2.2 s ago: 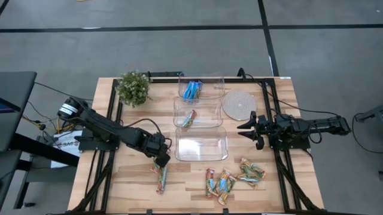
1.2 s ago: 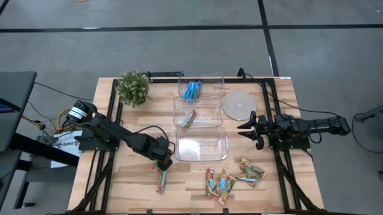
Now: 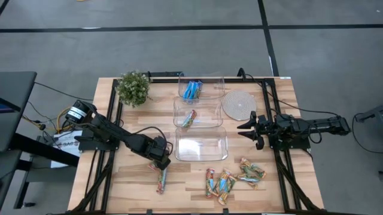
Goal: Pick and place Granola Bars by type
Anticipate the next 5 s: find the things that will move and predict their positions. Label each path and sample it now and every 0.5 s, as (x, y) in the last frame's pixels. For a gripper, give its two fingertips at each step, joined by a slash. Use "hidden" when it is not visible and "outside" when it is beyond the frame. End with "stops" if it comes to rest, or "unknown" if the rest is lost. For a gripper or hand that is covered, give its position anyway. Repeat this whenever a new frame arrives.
red-ended granola bar: (160, 158) (160, 158) (159, 148) (156, 128) (165, 120) (174, 113) (189, 103) (200, 99) (198, 103) (199, 111) (200, 116)
robot's left gripper: (158, 156)/(162, 159) (161, 158)/(162, 159) (160, 148)/(161, 149) (159, 129)/(159, 129) (159, 117)/(159, 117) (166, 110)/(167, 111) (191, 102)/(191, 103) (205, 98)/(205, 98) (199, 105)/(200, 105) (200, 114)/(200, 115) (200, 115)/(201, 116)

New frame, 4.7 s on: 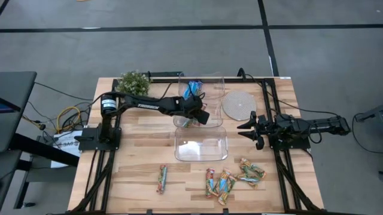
robot's left gripper: (201, 114)/(202, 115) (199, 115)/(201, 116) (199, 114)/(202, 115) (209, 111)/(212, 113) (221, 95)/(223, 97) (222, 99)/(225, 102) (207, 112)/(208, 115) (168, 129)/(169, 133) (157, 136)/(157, 140) (151, 154)/(150, 158) (143, 170)/(141, 174)

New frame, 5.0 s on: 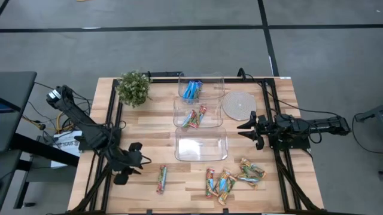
red-ended granola bar: (162, 179) (162, 179) (162, 179) (162, 179) (162, 179) (162, 179) (162, 179) (162, 179) (163, 180) (169, 184) (183, 187)
robot's left gripper: (143, 170)/(141, 174) (142, 170)/(142, 174) (147, 169)/(149, 170) (147, 166)/(149, 168) (154, 173)/(159, 176) (161, 175)/(167, 177) (160, 176)/(167, 178) (160, 176)/(166, 179) (161, 176)/(163, 177) (169, 181)/(170, 181) (185, 190)/(185, 191)

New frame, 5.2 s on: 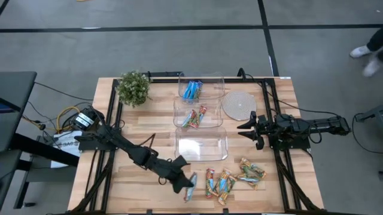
red-ended granola bar: (191, 187) (202, 174) (210, 146) (209, 118) (205, 115) (200, 116) (195, 116) stops
robot's left gripper: (193, 186)/(193, 186) (204, 171)/(204, 171) (213, 141)/(213, 141) (211, 116)/(211, 116) (206, 112)/(207, 113) (196, 104)/(196, 104) (196, 112)/(196, 112) (195, 115)/(195, 116) (195, 114)/(197, 116) (208, 111)/(210, 114) (215, 142)/(215, 147)

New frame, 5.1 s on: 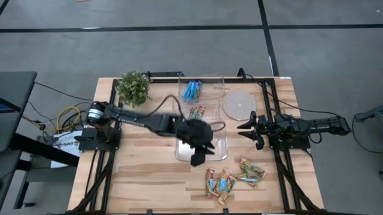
robot's left gripper: (215, 149)/(214, 153) (204, 167)/(206, 170) (194, 178)/(198, 181) (201, 175)/(208, 179) (202, 175)/(209, 180) (199, 180)/(205, 185) (180, 174)/(186, 181) (169, 159)/(174, 166) (151, 153)/(152, 160) (147, 142)/(146, 150) (149, 130)/(149, 138)

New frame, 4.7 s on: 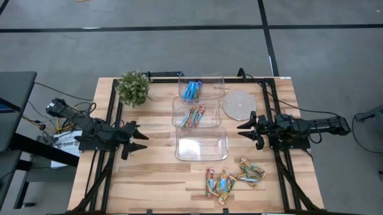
robot's left gripper: (149, 140)/(147, 147) (149, 125)/(149, 133) (149, 119)/(149, 128) (152, 125)/(151, 134) (152, 130)/(150, 140) stops
robot's right gripper: (238, 133)/(237, 128) (238, 133)/(237, 128) (238, 133)/(237, 128) (238, 133)/(237, 128) (238, 133)/(237, 128) (238, 133)/(237, 128) (238, 133)/(237, 128) (238, 133)/(237, 128) (238, 133)/(237, 128) (241, 127)/(240, 125) (233, 144)/(232, 140)

